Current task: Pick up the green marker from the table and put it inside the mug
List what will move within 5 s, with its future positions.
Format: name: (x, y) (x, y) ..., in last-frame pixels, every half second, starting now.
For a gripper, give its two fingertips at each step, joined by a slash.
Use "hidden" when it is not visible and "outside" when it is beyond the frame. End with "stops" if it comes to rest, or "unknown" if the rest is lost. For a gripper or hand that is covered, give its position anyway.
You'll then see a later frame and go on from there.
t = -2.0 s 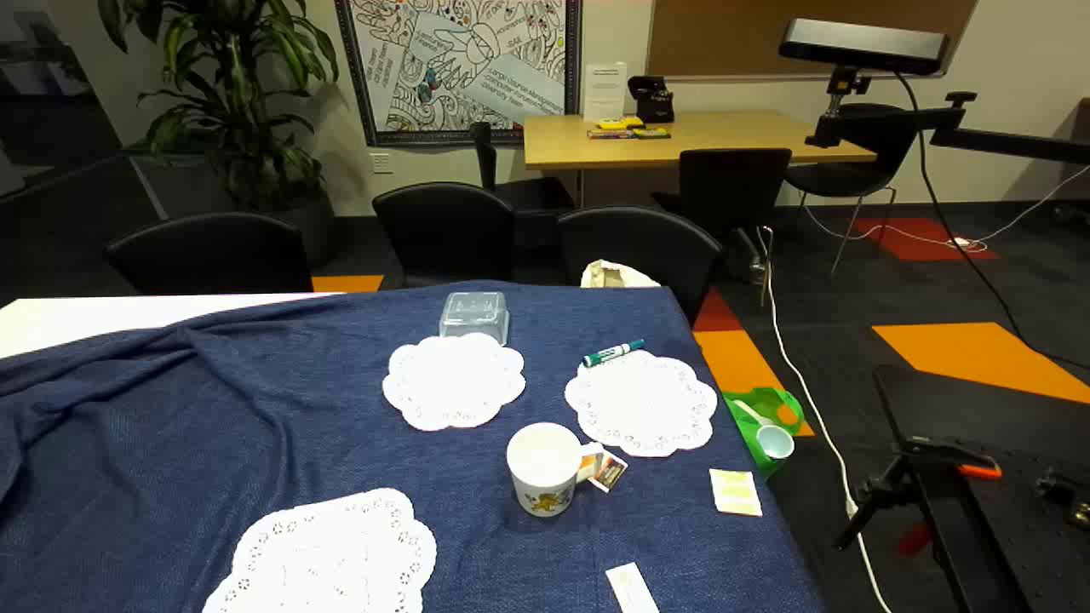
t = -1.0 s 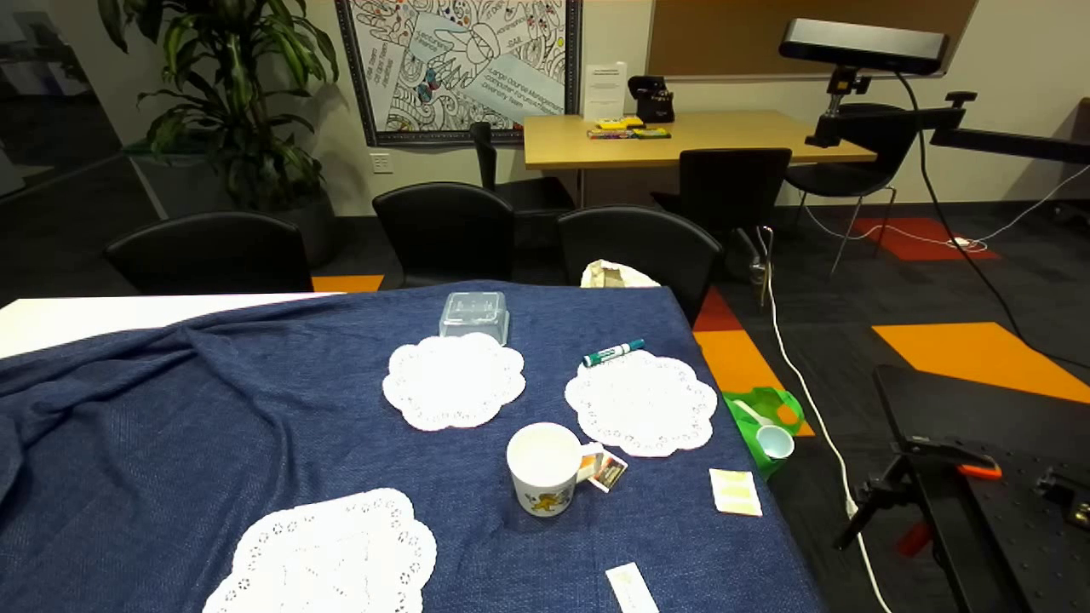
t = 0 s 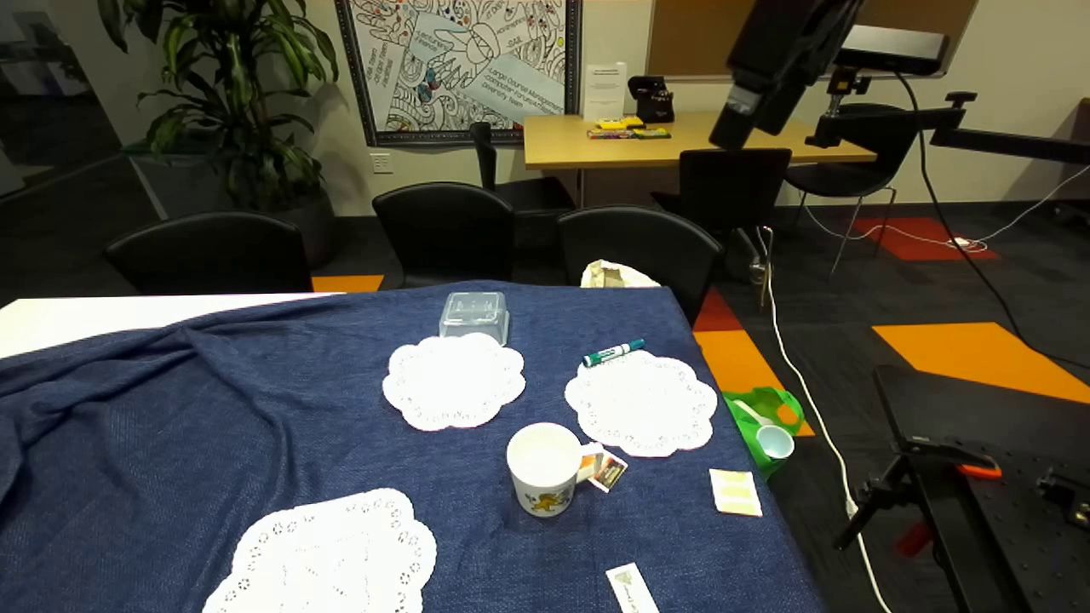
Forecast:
gripper: (761, 128)/(724, 143) (685, 179)/(623, 188) (682, 174)/(617, 179) (650, 195)/(578, 179) (643, 229)/(582, 207) (657, 272)/(603, 254) (656, 274)/(604, 254) (649, 271)/(606, 248) (632, 299)/(594, 276) (635, 334)/(599, 312) (634, 337)/(598, 315)

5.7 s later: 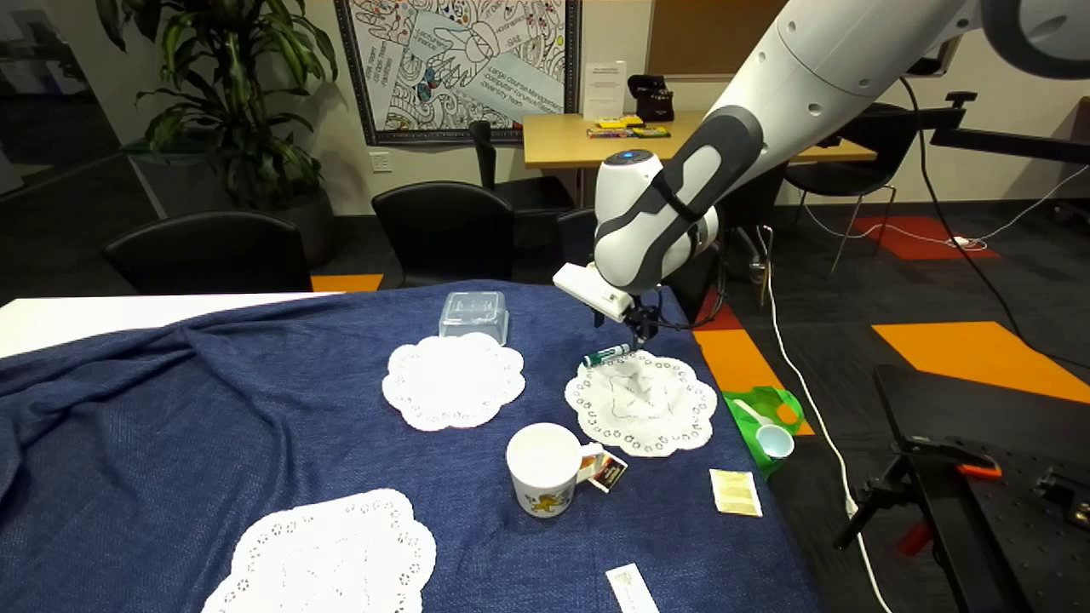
gripper: (637, 345)/(601, 324) (631, 353)/(603, 336) (622, 357)/(602, 345) (613, 352)/(606, 348) (623, 354)/(615, 349) (628, 339)/(617, 333) (643, 343)/(610, 324) (658, 355)/(616, 333) (661, 361)/(620, 341) (651, 368)/(622, 354) (636, 366)/(627, 362)

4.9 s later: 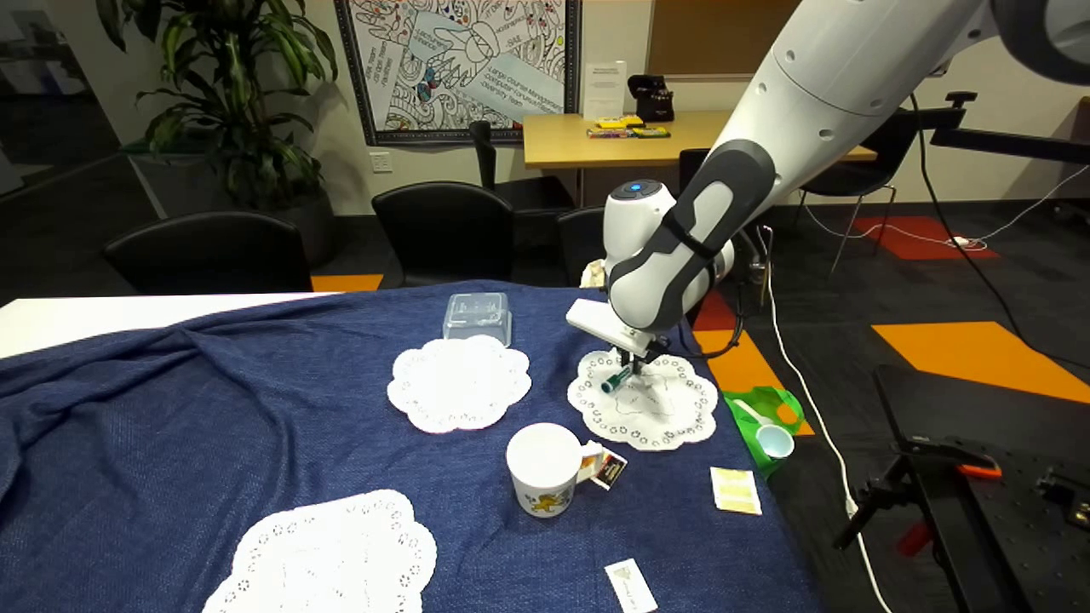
green marker: (627, 371) (625, 359) (624, 347) (620, 339) (617, 339) (619, 360) (611, 373) (600, 381) (577, 370) (544, 360) (526, 361)
gripper: (637, 367)/(627, 362) (634, 365)/(625, 360) (632, 348)/(622, 344) (625, 331)/(613, 328) (625, 335)/(611, 335) (622, 351)/(609, 356) (607, 362)/(596, 369) (598, 372)/(587, 380) (574, 360)/(565, 370) (532, 349)/(526, 361) (520, 350)/(516, 361)

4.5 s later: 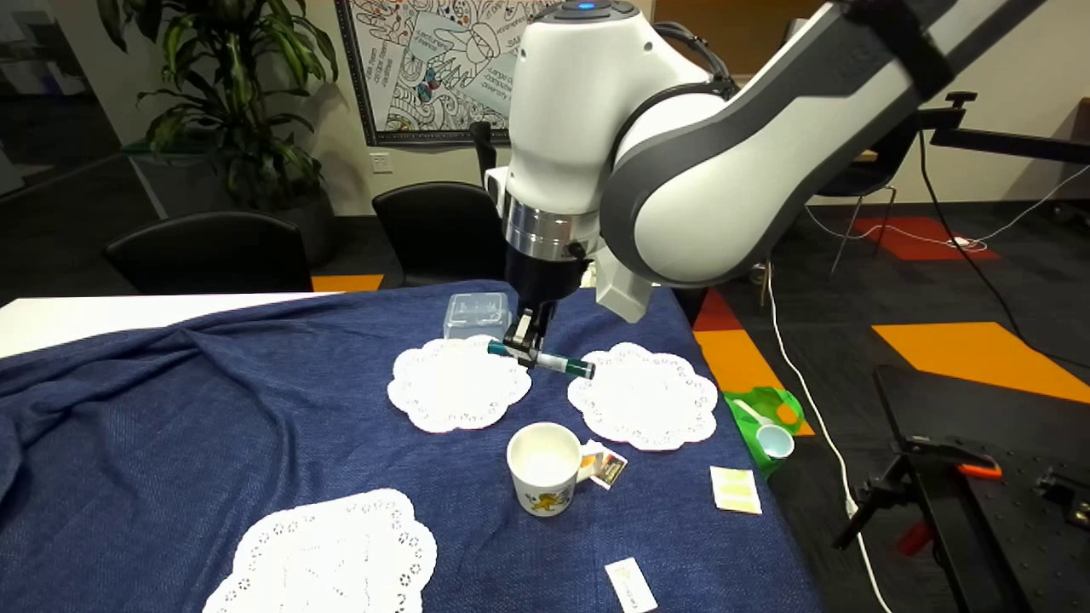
green marker: (542, 359) (523, 362) (487, 368) (485, 373) (526, 400) (524, 406) (524, 401) (526, 405) (527, 416) (528, 423) (529, 431)
gripper: (529, 350)/(524, 361) (516, 350)/(513, 362) (470, 366)/(471, 377) (476, 367)/(482, 376) (515, 398)/(525, 405) (514, 407)/(527, 414) (516, 398)/(531, 404) (514, 405)/(529, 410) (523, 416)/(538, 420) (529, 424)/(544, 427) (523, 432)/(537, 435)

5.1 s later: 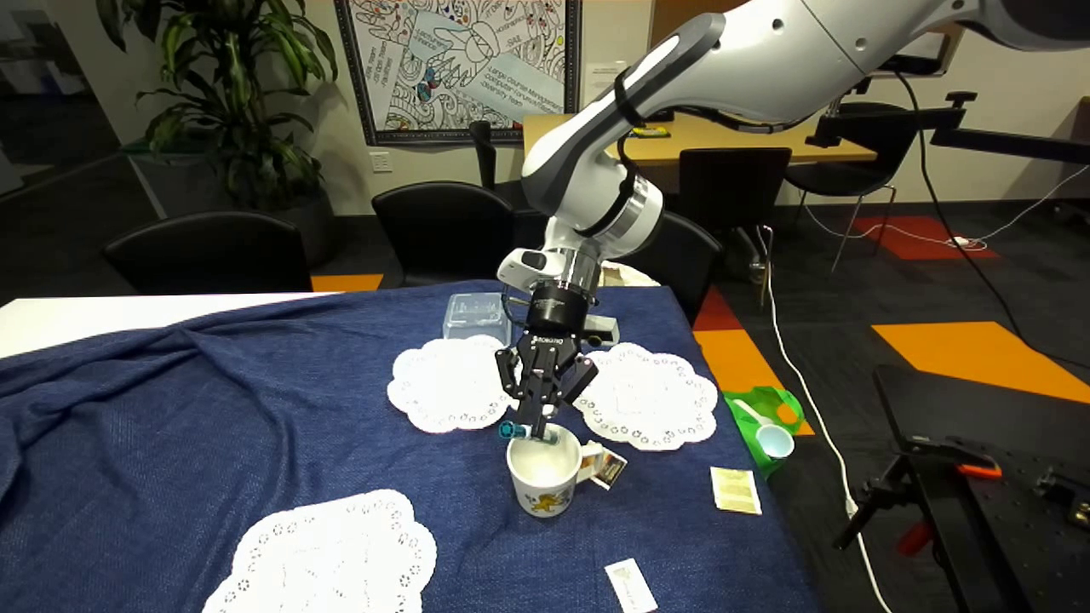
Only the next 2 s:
green marker: (530, 433) (532, 453) (535, 473) stops
gripper: (520, 434)/(535, 437) (506, 439)/(547, 447) (486, 419)/(554, 433) (478, 401)/(562, 414) (492, 396)/(594, 409)

